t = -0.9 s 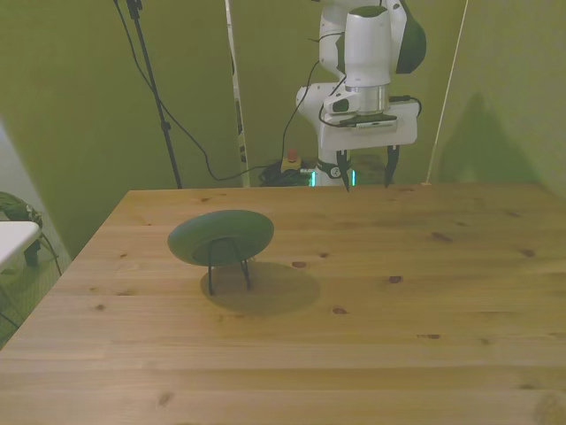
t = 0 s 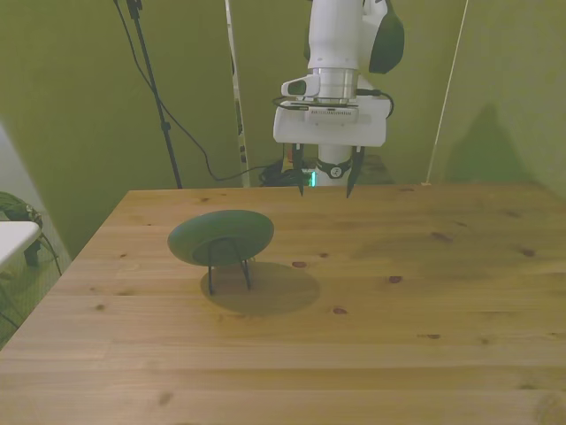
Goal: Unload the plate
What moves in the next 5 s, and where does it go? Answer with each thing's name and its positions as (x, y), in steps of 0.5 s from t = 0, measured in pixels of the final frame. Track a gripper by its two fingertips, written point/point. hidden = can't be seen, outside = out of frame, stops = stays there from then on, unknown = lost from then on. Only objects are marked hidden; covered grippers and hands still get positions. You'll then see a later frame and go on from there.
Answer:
green plate: (221, 237) (221, 237) (221, 237) (221, 237) (221, 237) (221, 238) (220, 238) (220, 240) (223, 224) (274, 182) (372, 272)
gripper: (304, 191)/(346, 194) (273, 192)/(314, 202) (246, 193)/(287, 203) (244, 212)/(288, 219) (253, 221)/(298, 227) (256, 222)/(293, 227) (265, 223)/(281, 225) (271, 220)/(275, 220) (274, 201)/(274, 201) (323, 155)/(323, 155) (432, 208)/(432, 208)

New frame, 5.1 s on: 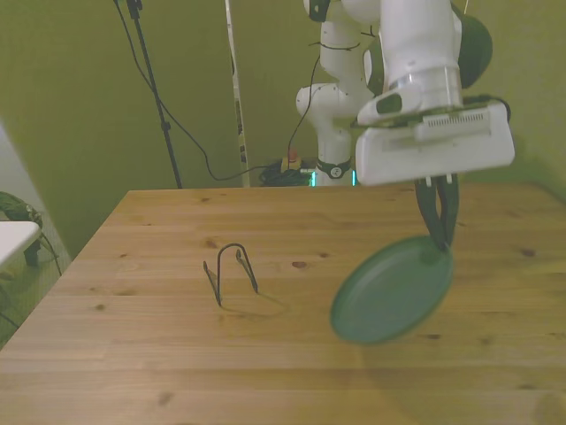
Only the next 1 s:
green plate: (392, 290) (375, 351) (362, 352)
gripper: (442, 237)/(442, 237) (436, 318)/(436, 318) (422, 334)/(422, 334)

